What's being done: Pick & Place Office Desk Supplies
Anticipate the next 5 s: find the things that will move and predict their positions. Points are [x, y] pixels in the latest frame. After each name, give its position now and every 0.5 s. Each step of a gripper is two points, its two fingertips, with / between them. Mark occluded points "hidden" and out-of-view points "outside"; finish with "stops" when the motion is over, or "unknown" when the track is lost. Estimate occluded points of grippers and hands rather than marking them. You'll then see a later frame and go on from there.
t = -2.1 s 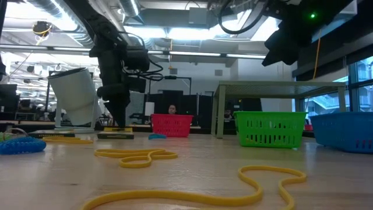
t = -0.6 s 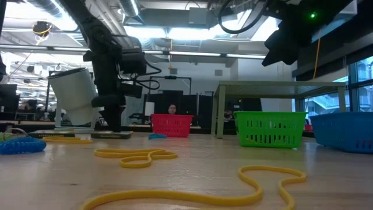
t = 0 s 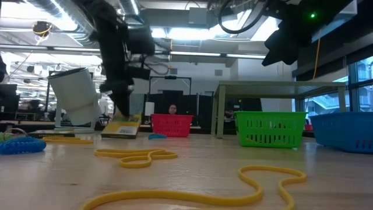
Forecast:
yellow crayon box: [122, 125] [139, 86] [172, 22] [179, 45] [176, 91] [173, 113] hidden hidden hidden hidden hidden
yellow crayon box: [52, 134] [52, 134] [52, 134] [52, 134] [52, 134] [52, 134] [52, 134] [52, 134] [52, 134] [52, 134] [66, 135]
robot's left gripper: [127, 116]/[127, 116] [137, 70]/[137, 70] [163, 15]/[163, 14] [168, 20]/[168, 20] [166, 79]/[166, 79] [161, 104]/[162, 104] [161, 102]/[163, 104] [174, 83]/[176, 86] [97, 97]/[97, 101] [33, 113]/[39, 116] [46, 129]/[53, 131]
robot's right gripper: [263, 65]/[267, 61] [263, 65]/[267, 61] [263, 65]/[267, 61] [263, 65]/[267, 60] [263, 65]/[267, 60] [263, 65]/[267, 60] [263, 65]/[267, 60] [263, 65]/[267, 60] [267, 71]/[270, 66] stops

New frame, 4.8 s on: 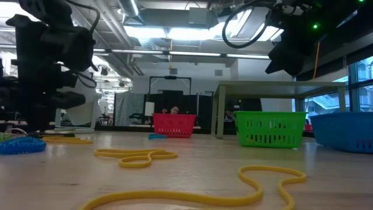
yellow crayon box: [52, 134] [88, 136] [111, 138] [111, 138] [111, 138] [111, 138] [122, 131] [129, 120] [129, 118] [120, 130] [115, 139]
robot's left gripper: [33, 130]/[40, 132] [93, 130]/[98, 130] [108, 117]/[112, 118] [133, 121]/[135, 121] [130, 137]/[131, 136] [130, 138]/[130, 138] [137, 118]/[137, 118] [143, 93]/[143, 93] [142, 93]/[142, 93] [136, 98]/[136, 98] [116, 114]/[116, 114]
robot's right gripper: [267, 72]/[270, 67] [265, 73]/[268, 69] [264, 75]/[268, 71] [263, 76]/[267, 72] [263, 77]/[267, 72] [263, 76]/[267, 72] [263, 76]/[267, 72] [263, 76]/[267, 72] [229, 69]/[234, 68] [167, 83]/[172, 87] [154, 84]/[160, 94]

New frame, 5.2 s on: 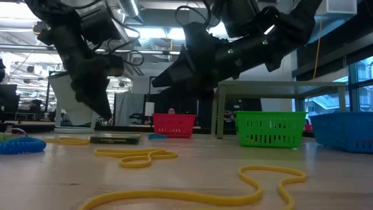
yellow crayon box: [115, 139] [119, 139] [122, 140] [123, 140] [124, 140] [125, 139] [125, 139] [128, 139] [133, 140] stops
robot's left gripper: [109, 119]/[110, 118] [107, 137]/[111, 135] [118, 139]/[121, 136] [118, 139]/[122, 136] [125, 136]/[130, 132] [125, 135]/[130, 132] [120, 138]/[123, 134] [113, 140]/[115, 135] [124, 126]/[125, 120] [134, 126]/[137, 124] [143, 140]/[146, 137]
robot's right gripper: [154, 84]/[161, 95] [148, 106]/[155, 112] [143, 139]/[149, 137] [136, 121]/[135, 125] [137, 123]/[135, 128] [134, 137]/[134, 139] [120, 150]/[123, 150] [129, 154]/[132, 150] [139, 151]/[141, 148] [142, 154]/[143, 150] [142, 154]/[144, 151]

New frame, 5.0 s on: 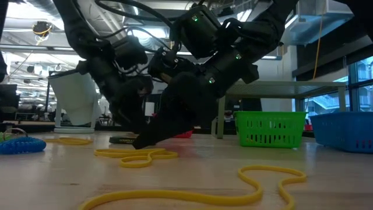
yellow crayon box: [133, 140] [132, 139] [131, 138] [134, 128] [151, 96] [162, 73] [167, 70] [173, 99] [174, 108] [173, 112] [171, 115]
robot's left gripper: [143, 140]/[146, 137] [137, 140]/[138, 135] [135, 137]/[135, 136] [134, 118]/[134, 118] [143, 78]/[143, 78] [165, 34]/[165, 34] [174, 44]/[174, 44] [176, 79]/[176, 79] [179, 86]/[179, 86] [176, 92]/[176, 91] [172, 93]/[175, 92]
robot's right gripper: [142, 154]/[144, 151] [143, 155]/[144, 150] [144, 155]/[145, 151] [151, 148]/[151, 145] [178, 94]/[181, 97] [226, 46]/[226, 50] [256, 24]/[257, 31] stops

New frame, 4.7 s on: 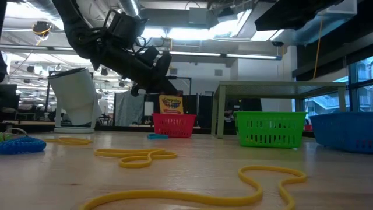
yellow crayon box: [172, 114] [171, 116] [171, 118] [171, 120] stops
blue rubber band: [157, 136] [157, 136] [157, 136] [157, 136] [157, 136] [159, 137] [186, 89] [193, 4] hidden hidden hidden
robot's left gripper: [174, 92]/[175, 92] [171, 93]/[176, 91] [173, 86]/[178, 88] [165, 110]/[170, 111] [158, 142]/[165, 144] [158, 147]/[158, 147] [193, 94]/[193, 94] outside outside outside outside
robot's right gripper: [256, 25]/[257, 30] [256, 25]/[257, 30] [256, 25]/[257, 30] [256, 25]/[257, 30] [256, 25]/[257, 30] [256, 25]/[257, 30] [256, 25]/[257, 30] [255, 15]/[252, 22] outside outside outside

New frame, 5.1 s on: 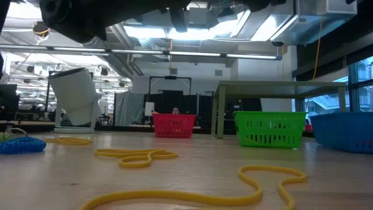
blue rubber band: hidden hidden [218, 10] [266, 95] hidden hidden hidden hidden hidden hidden hidden
green coil keychain: [6, 137] [6, 137] [6, 137] [6, 137] [6, 137] [6, 137] [6, 137] [5, 137] [10, 136] [57, 127] [166, 26]
robot's left gripper: outside outside outside [212, 45]/[220, 34] [204, 55]/[212, 43] [141, 85]/[147, 73] [39, 113]/[46, 109] outside outside [67, 117]/[67, 117] [182, 6]/[182, 5]
robot's right gripper: outside outside [223, 13]/[223, 14] [262, 88]/[262, 88] [263, 120]/[262, 120] [260, 122]/[258, 120] [268, 123]/[264, 124] [268, 123]/[264, 124] [264, 118]/[259, 119] [244, 94]/[242, 99] [218, 56]/[214, 67]

